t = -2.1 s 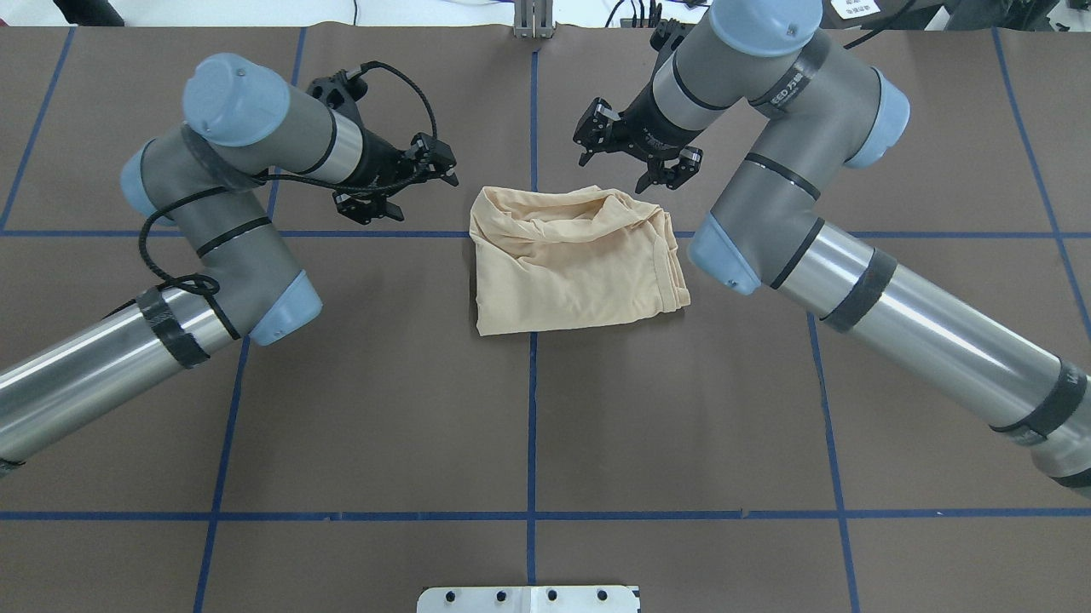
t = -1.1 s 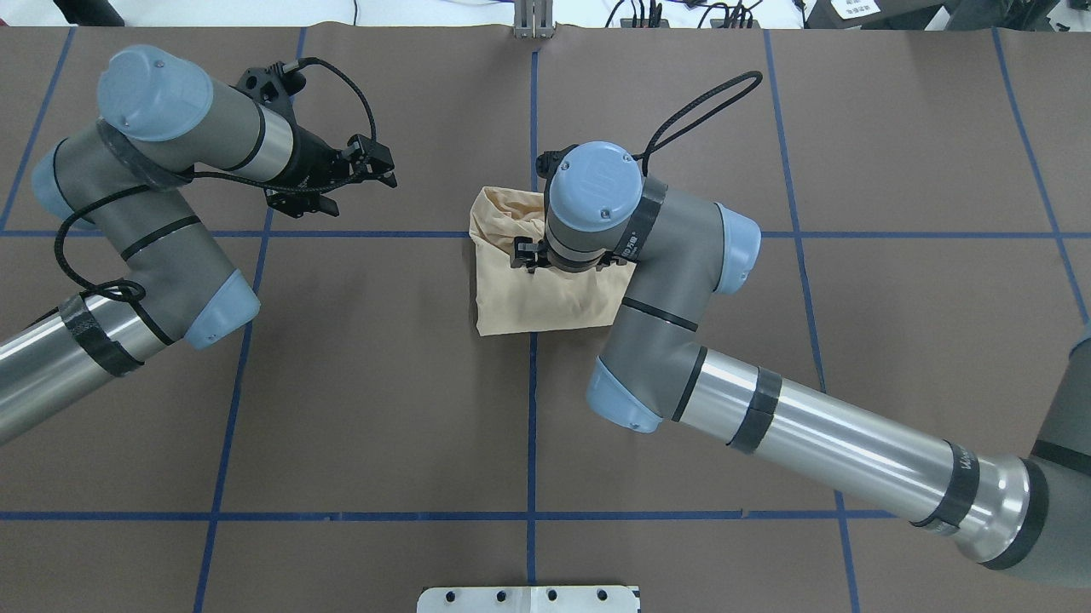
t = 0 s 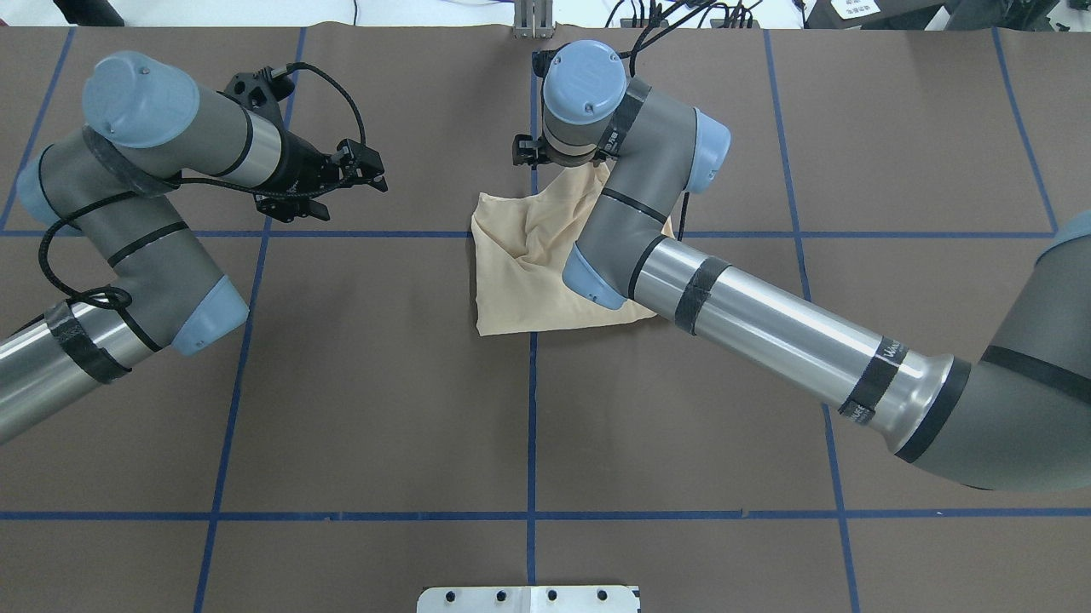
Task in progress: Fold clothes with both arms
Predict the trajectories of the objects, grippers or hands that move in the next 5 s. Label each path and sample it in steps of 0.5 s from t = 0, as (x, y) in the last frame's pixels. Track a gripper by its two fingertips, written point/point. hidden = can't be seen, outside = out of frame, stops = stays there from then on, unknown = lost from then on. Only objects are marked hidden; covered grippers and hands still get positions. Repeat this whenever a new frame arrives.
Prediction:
robot's left gripper: (330, 212)/(383, 186) (317, 202)/(370, 177) (304, 203)/(358, 180) (297, 206)/(351, 184) (292, 210)/(345, 187) (248, 181)/(303, 165) (85, 121)/(146, 127) outside outside outside outside
robot's right gripper: (536, 164)/(593, 161) (513, 175)/(572, 169) (506, 209)/(564, 199) (513, 210)/(568, 198) (500, 203)/(555, 192) (525, 170)/(586, 161) (731, 126)/(798, 115) (986, 141)/(1055, 112) outside outside outside

